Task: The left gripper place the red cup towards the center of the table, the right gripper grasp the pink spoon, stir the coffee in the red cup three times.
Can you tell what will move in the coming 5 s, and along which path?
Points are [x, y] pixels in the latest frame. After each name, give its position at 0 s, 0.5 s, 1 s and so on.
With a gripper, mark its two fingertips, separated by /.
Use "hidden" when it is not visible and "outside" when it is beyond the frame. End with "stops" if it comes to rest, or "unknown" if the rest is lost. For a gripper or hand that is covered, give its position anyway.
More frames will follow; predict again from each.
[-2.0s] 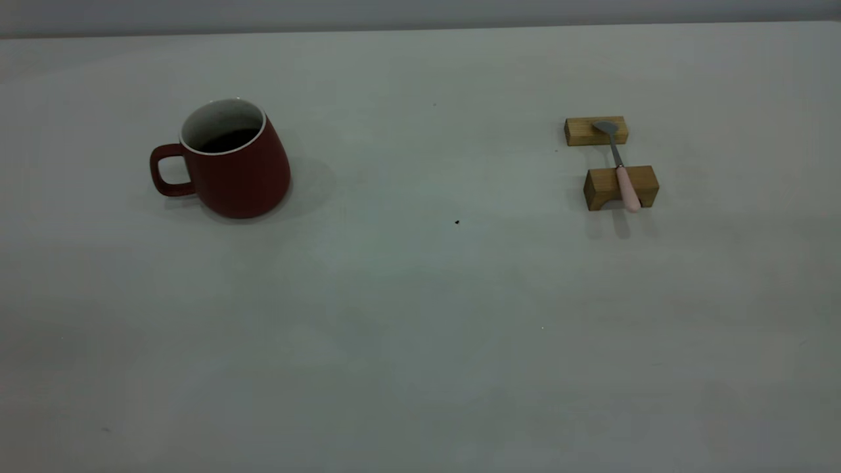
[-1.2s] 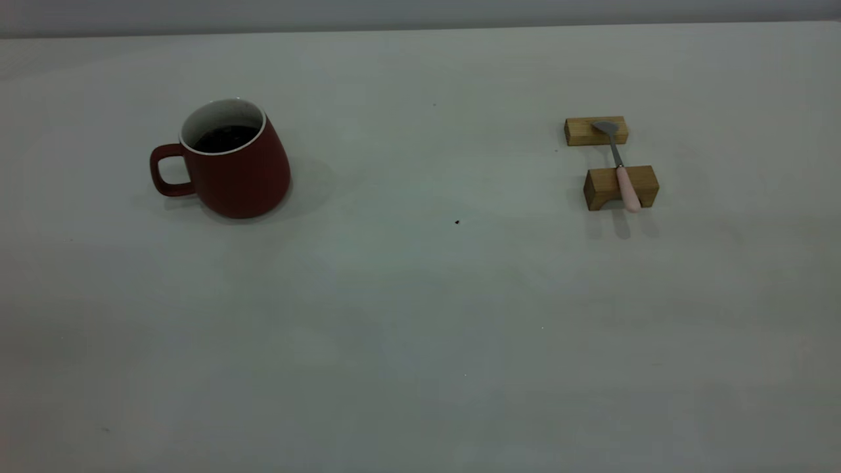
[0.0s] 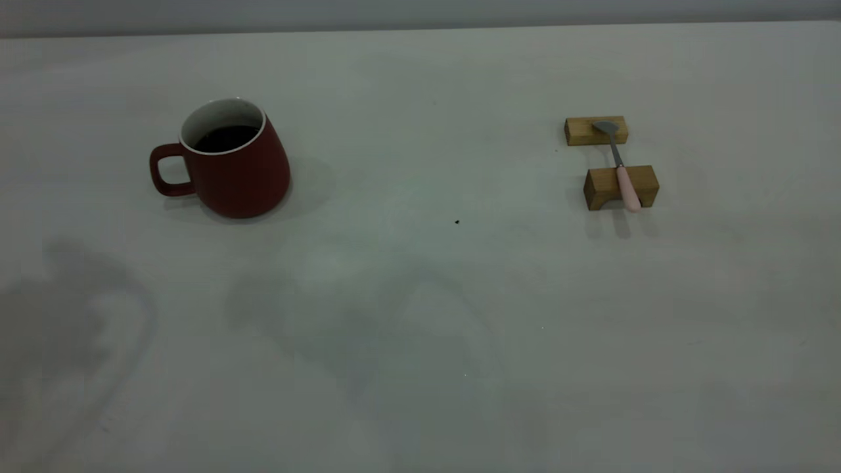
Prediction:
red cup: [229, 159] [229, 159] [229, 159] [287, 149] [357, 157] [375, 158] stops
robot's left gripper: outside [31, 91]/[61, 128] [162, 116]/[178, 153] [235, 127]/[245, 166] [325, 134]/[334, 178] [281, 42]/[313, 80] outside outside outside outside outside

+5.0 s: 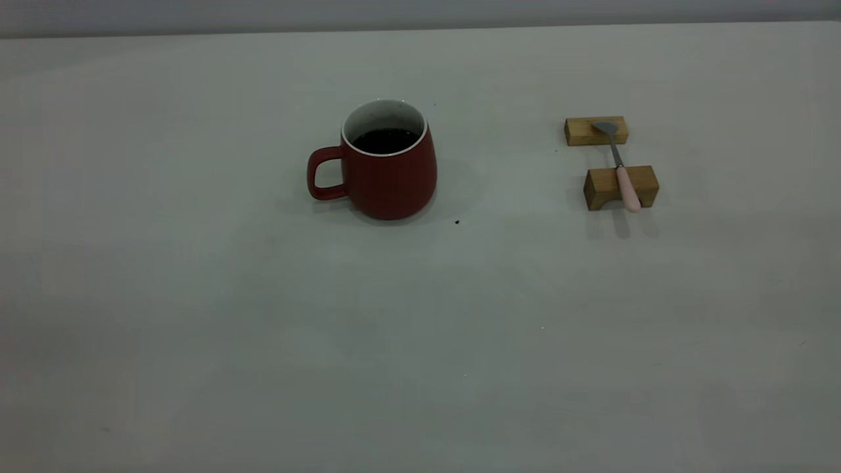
pink-handled spoon: [619, 167] [619, 167] [619, 167] [619, 167] [619, 167] hidden hidden hidden [360, 55] [363, 94] [369, 119]
robot's right gripper: outside outside outside [709, 159]/[782, 146] [629, 196]/[689, 181] [608, 217]/[661, 204] [624, 183]/[636, 181] outside outside [327, 34]/[322, 43] [351, 45]/[346, 52]

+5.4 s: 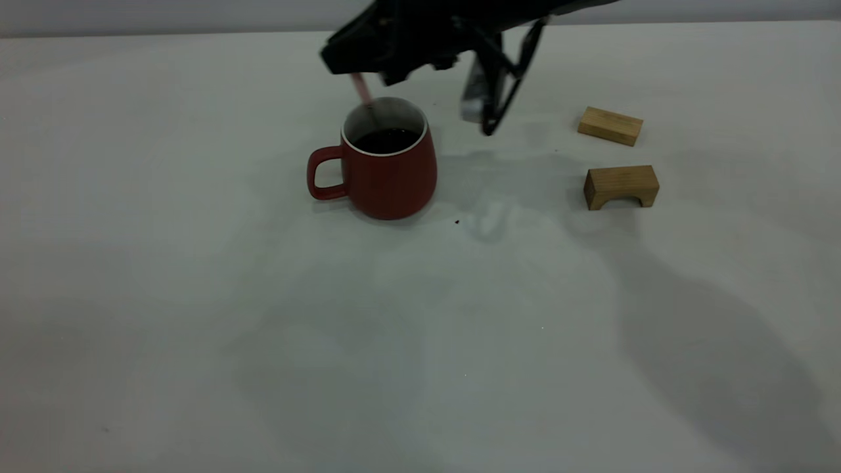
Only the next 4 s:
pink-handled spoon: [374, 122] [356, 127] [390, 139] [372, 136] [357, 133] stops
robot's right gripper: [336, 51]/[331, 59] [320, 52]/[314, 57] [357, 76]/[355, 84] [363, 84]/[367, 109] outside/[482, 22] outside outside outside outside

